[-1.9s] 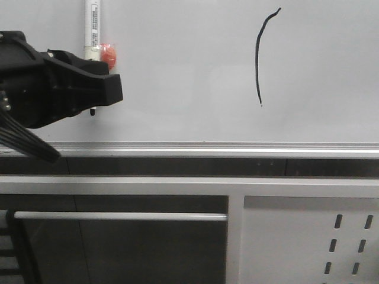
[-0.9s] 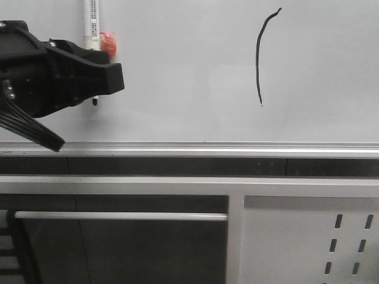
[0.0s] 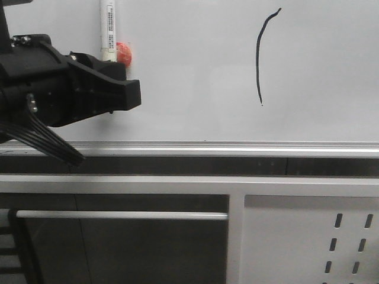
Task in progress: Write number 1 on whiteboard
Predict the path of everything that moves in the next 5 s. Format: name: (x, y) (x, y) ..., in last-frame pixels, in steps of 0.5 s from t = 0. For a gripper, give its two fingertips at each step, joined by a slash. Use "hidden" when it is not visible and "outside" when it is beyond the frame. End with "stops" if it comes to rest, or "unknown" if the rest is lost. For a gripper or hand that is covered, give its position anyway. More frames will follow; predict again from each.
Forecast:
robot's left gripper: (109, 74)/(116, 74) (109, 74)/(116, 74) (105, 73)/(120, 73) (105, 73)/(121, 73) (103, 73)/(129, 73) (103, 73)/(137, 73) (79, 65)/(114, 65) (50, 57)/(70, 60) outside outside outside

